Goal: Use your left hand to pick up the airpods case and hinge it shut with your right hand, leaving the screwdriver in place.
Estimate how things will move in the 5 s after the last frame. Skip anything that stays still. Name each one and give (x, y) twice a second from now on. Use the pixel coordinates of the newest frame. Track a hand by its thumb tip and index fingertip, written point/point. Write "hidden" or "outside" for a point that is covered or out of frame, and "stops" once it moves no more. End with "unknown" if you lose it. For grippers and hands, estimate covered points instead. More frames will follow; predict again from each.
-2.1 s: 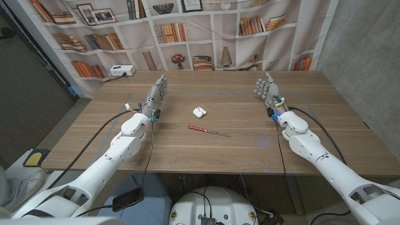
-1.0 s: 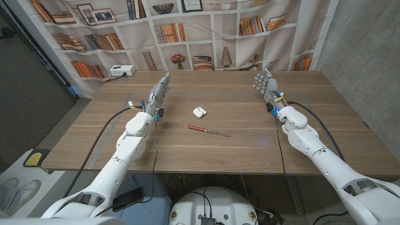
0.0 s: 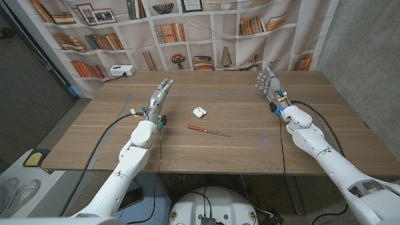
left robot hand: (173, 80)/(167, 79) (176, 82)/(168, 80) (179, 83)/(169, 80) (179, 86)/(169, 81) (180, 88)/(169, 82) (181, 91)/(168, 82) (185, 96)/(165, 81) (187, 100)/(167, 82) (187, 102)/(168, 84) (188, 104)/(167, 86) (191, 105)/(172, 86)

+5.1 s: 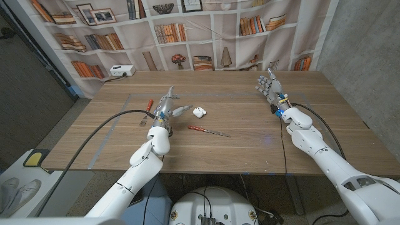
left robot hand: (192, 106)/(173, 86) (193, 108)/(174, 88) (196, 110)/(175, 90) (197, 111)/(175, 91) (199, 112)/(175, 93) (201, 112)/(176, 96) (202, 114)/(178, 96) (204, 114)/(181, 97) stops

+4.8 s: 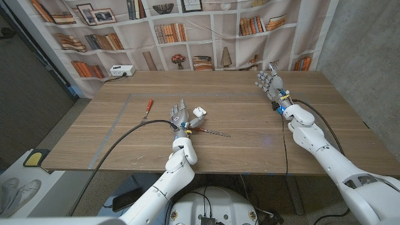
left robot hand: (204, 116)/(182, 99) (205, 116)/(184, 100) (206, 116)/(185, 100) (206, 116)/(186, 99) (208, 117)/(187, 100) (208, 118)/(188, 100) (208, 117)/(189, 100) (208, 116)/(190, 99) (208, 116)/(191, 99) (207, 116)/(191, 99) (207, 114)/(189, 96)

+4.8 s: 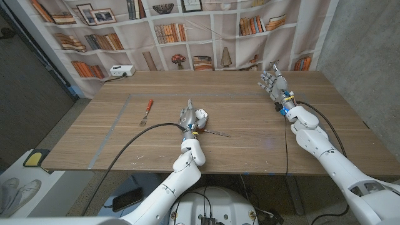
white airpods case: (201, 114) (201, 108) (202, 101) (204, 95) (207, 90) (209, 85) (212, 81) (214, 78) stops
left robot hand: (207, 116)/(190, 98) (206, 110)/(188, 92) (207, 103)/(188, 86) (210, 97)/(189, 80) (212, 92)/(190, 75) (215, 88)/(193, 72) (217, 84)/(196, 68) (219, 80)/(198, 65) stops

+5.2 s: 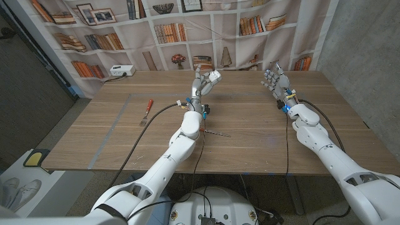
white airpods case: (215, 77) (215, 77) (215, 78) (215, 80) (217, 81) (218, 82) (219, 81) (220, 80) (221, 79) stops
left robot hand: (220, 79)/(199, 66) (220, 80)/(200, 66) (220, 81)/(201, 67) (220, 82)/(202, 70) (222, 84)/(205, 73) (223, 84)/(207, 73) (224, 84)/(207, 72) (225, 83)/(208, 71) (226, 83)/(210, 70) (227, 83)/(212, 70) (228, 84)/(213, 70)
right robot hand: (277, 63)/(267, 70) (276, 63)/(266, 69) (276, 63)/(266, 69) (275, 63)/(266, 70) (276, 63)/(266, 70) (275, 64)/(267, 70) (275, 63)/(266, 70) (268, 62)/(260, 69) (260, 61)/(253, 68) (253, 62)/(246, 69) (246, 62)/(240, 69)

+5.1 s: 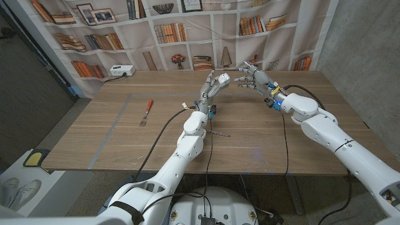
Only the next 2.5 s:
right robot hand: (244, 62)/(238, 69) (242, 61)/(236, 69) (241, 61)/(234, 67) (240, 61)/(233, 67) (244, 60)/(238, 66) (253, 58)/(246, 64)

